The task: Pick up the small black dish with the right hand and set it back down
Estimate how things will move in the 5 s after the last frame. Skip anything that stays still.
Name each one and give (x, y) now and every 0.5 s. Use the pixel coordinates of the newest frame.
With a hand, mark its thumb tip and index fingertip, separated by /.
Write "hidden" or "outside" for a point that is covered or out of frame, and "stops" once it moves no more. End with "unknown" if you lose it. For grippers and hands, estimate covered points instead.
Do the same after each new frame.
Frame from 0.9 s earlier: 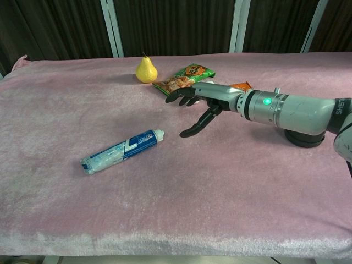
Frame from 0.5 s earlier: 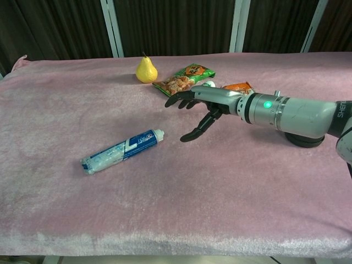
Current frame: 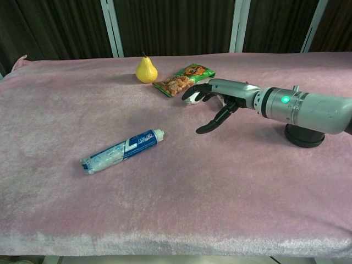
black dice cup: (307, 125) (307, 125) (307, 125) (307, 125) (307, 125) (308, 126) (309, 123) (310, 110) (327, 47) (338, 91) (331, 67)
small black dish: (305, 135) (305, 135) (305, 135) (305, 135) (305, 135) (305, 135) (307, 134) (306, 121) (314, 63) (336, 102) (326, 80)
five-fingered robot hand: (197, 131)/(183, 99) (233, 128)/(214, 93) (265, 129)/(244, 94) (287, 136)/(267, 102) (294, 143)/(274, 109) (294, 146)/(278, 116) (294, 143)/(287, 123) (294, 129)/(289, 108) (306, 62)/(301, 40) (323, 113)/(320, 88) (317, 86)/(310, 61)

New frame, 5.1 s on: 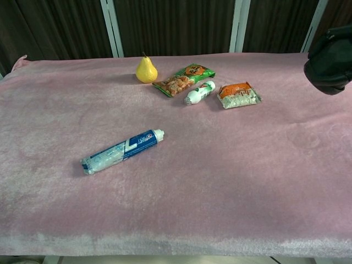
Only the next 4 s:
black dice cup: (331, 64) (328, 96) (326, 120) (327, 128) (329, 128) (329, 121) (327, 109) hidden hidden
small black dish: (325, 77) (325, 107) (325, 130) (325, 138) (326, 137) (325, 135) (321, 134) stops
five-fingered robot hand: (316, 82)/(309, 58) (313, 116)/(306, 92) (312, 141)/(302, 117) (328, 144)/(298, 109) (337, 138)/(307, 101) (330, 130)/(320, 104) (329, 117)/(322, 91) outside outside

